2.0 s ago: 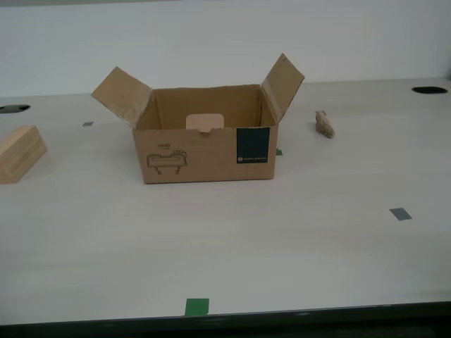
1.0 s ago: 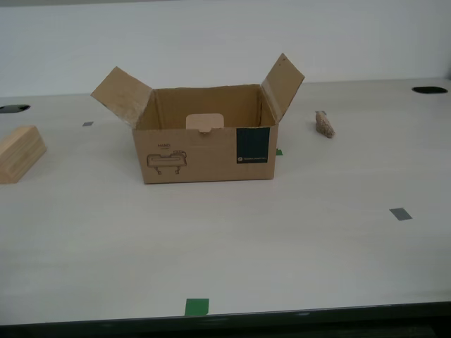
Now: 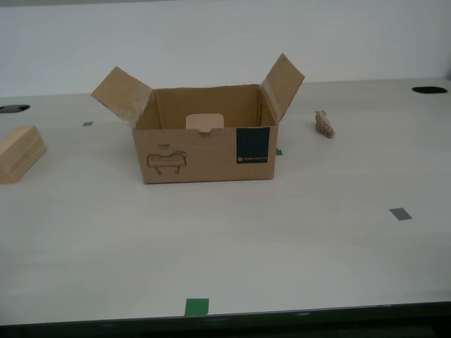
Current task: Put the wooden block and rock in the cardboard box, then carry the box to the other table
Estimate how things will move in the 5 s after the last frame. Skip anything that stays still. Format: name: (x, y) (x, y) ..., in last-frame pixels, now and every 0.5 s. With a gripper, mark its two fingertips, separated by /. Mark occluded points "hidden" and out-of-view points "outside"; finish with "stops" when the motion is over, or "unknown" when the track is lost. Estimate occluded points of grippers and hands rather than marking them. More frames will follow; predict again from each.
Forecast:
right gripper: outside outside outside outside outside outside outside outside outside (357, 14)/(399, 15) (344, 25)/(384, 27)

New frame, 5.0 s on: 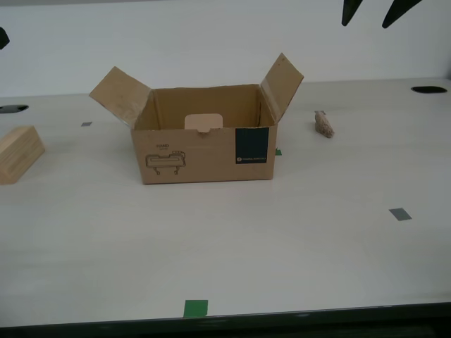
left gripper: outside (7, 119)/(0, 120) (17, 131)/(0, 132) (25, 142)/(0, 143) (30, 143)/(0, 144) (15, 145)/(0, 145) (15, 145)/(0, 146) (16, 145)/(0, 146) (17, 145)/(0, 146) (18, 150)/(0, 151) (23, 154)/(0, 155)
right gripper: (344, 25)/(384, 27) (339, 23)/(379, 25) (334, 36)/(372, 38) (326, 74)/(361, 75) (316, 89)/(349, 90) (311, 95)/(343, 96) (309, 105)/(341, 105) (308, 116)/(340, 116) (309, 124)/(339, 123) stops

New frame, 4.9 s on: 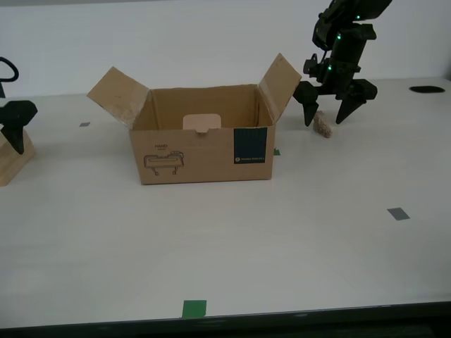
left gripper: (22, 154)/(0, 155) (28, 153)/(0, 154) (33, 152)/(0, 153) (36, 153)/(1, 154) (39, 154)/(2, 155) (39, 155)/(2, 155) (38, 156)/(1, 156) (39, 156)/(1, 156) (35, 156)/(2, 154) (30, 156)/(2, 152) (28, 156)/(1, 151)
right gripper: (307, 126)/(338, 124) (307, 126)/(337, 124) (306, 127)/(336, 124) (306, 126)/(335, 124) (305, 126)/(334, 124) (304, 126)/(333, 124) (305, 127)/(331, 124) (306, 126)/(329, 123) (309, 126)/(326, 122) stops

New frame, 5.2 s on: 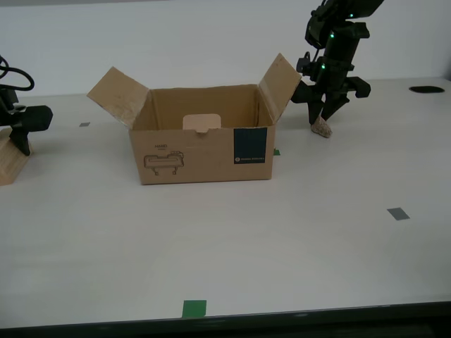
wooden block: (8, 156) (6, 152) (1, 124) hidden hidden (0, 86) (0, 80) hidden (35, 0) (91, 3) (140, 20)
small brown rock: (321, 126) (319, 125) (319, 108) hidden hidden hidden hidden hidden hidden hidden hidden
left gripper: (28, 156)/(1, 151) (27, 152)/(0, 147) (15, 122)/(0, 118) (4, 94)/(0, 89) (0, 82)/(0, 77) (0, 80)/(0, 75) (0, 73)/(0, 68) outside outside outside (168, 11)/(133, 4)
right gripper: (311, 124)/(323, 120) (310, 123)/(322, 119) (312, 101)/(319, 99) (317, 57)/(320, 58) (320, 35)/(323, 35) stops

